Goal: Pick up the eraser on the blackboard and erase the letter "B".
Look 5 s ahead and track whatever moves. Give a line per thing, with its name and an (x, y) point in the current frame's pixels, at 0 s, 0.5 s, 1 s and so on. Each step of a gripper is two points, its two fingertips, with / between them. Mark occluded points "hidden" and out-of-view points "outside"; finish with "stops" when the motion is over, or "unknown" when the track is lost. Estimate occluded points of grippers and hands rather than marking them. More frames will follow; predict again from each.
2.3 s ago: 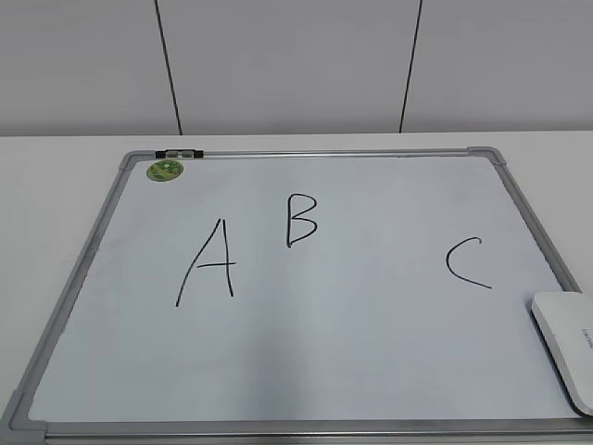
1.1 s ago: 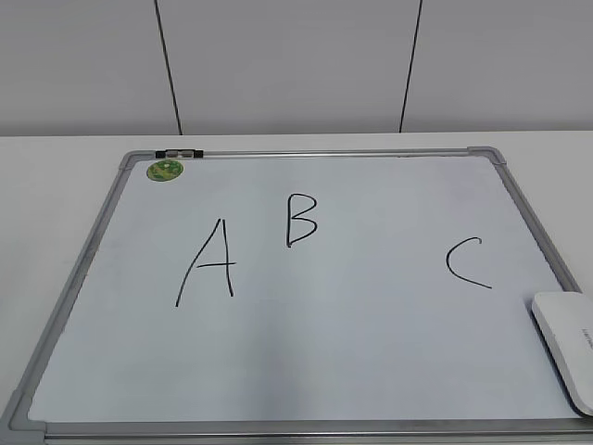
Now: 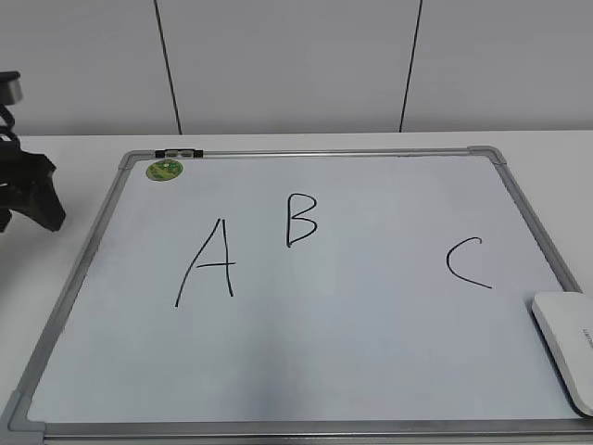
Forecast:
robot's left gripper: (50, 195)/(95, 195) (87, 217)/(123, 217) (100, 229)/(134, 229) (99, 225)/(124, 223) (105, 240)/(126, 238) (117, 242)/(120, 242) stops
robot's right gripper: outside outside outside outside outside outside outside outside outside (591, 327)/outside (563, 346)/outside

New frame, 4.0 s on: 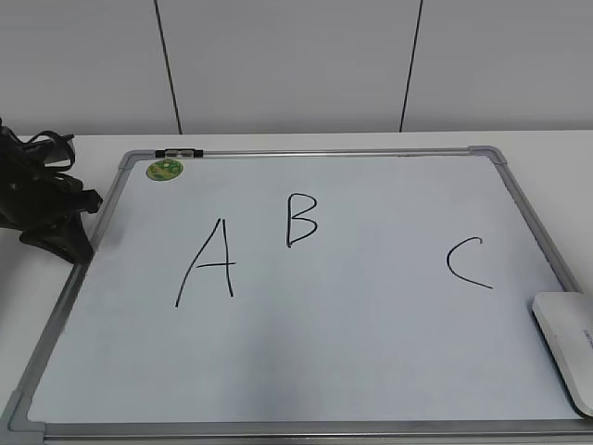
white board eraser: (574, 351) (574, 351) (574, 351) (574, 351) (574, 351) (526, 296) (463, 223) (408, 179) (362, 191) (332, 200) (331, 205)
robot's right gripper: outside (591, 327)/outside (563, 346)/outside (551, 357)/outside (553, 359)/outside (560, 304)/outside (473, 185)/(519, 175) (386, 183)/(424, 173) (347, 185)/(381, 174) (312, 207)/(344, 195) (307, 216)/(340, 203)

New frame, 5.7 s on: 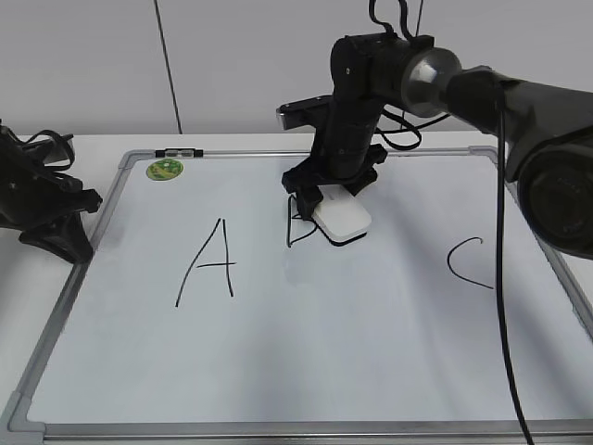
white board eraser: (330, 211) (330, 211) (330, 211) (330, 211) (330, 211) (319, 216) (309, 220) (298, 224) (287, 229) (320, 215) (349, 201)
robot's right gripper: (303, 215)/(337, 203) (302, 206)/(336, 194) (303, 203)/(337, 191) (303, 203)/(338, 190) (303, 203)/(339, 190) (305, 202)/(337, 191) (303, 203)/(336, 191) (274, 215)/(307, 200) (259, 223)/(292, 206) (292, 211)/(323, 193) (329, 197)/(361, 182)

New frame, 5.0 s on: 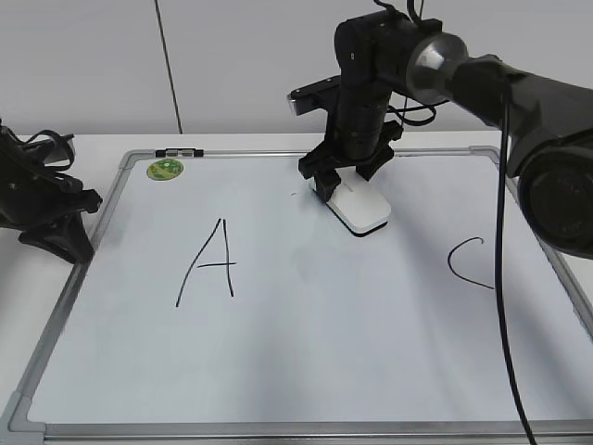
white board eraser: (349, 201) (340, 204) (310, 210) (305, 210) (325, 200) (355, 184) (377, 152) (458, 175) (558, 214) (534, 238) (523, 235)
robot's right gripper: (329, 197)/(361, 182) (317, 197)/(349, 184) (284, 202)/(315, 187) (280, 206)/(311, 189) (298, 199)/(329, 182) (331, 189)/(362, 173) (339, 135)/(374, 119) (446, 147)/(488, 133) (522, 200)/(569, 198) (503, 226)/(547, 225) (494, 221)/(535, 220)

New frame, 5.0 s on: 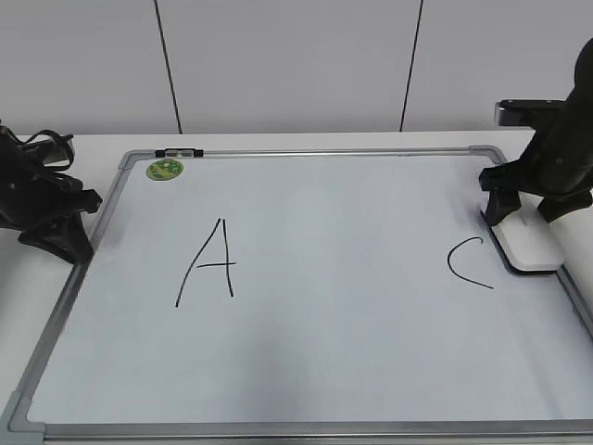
robot's left gripper: (118, 243)/(122, 243) (118, 243)/(122, 243) (118, 243)/(123, 243) (110, 221)/(138, 217) (95, 148)/(129, 142) (47, 48)/(89, 43) outside outside outside outside outside
robot's right gripper: (494, 221)/(535, 220) (495, 227)/(536, 225) (500, 217)/(551, 214) (521, 164)/(575, 161) (539, 137)/outside (583, 73)/outside outside outside outside outside outside

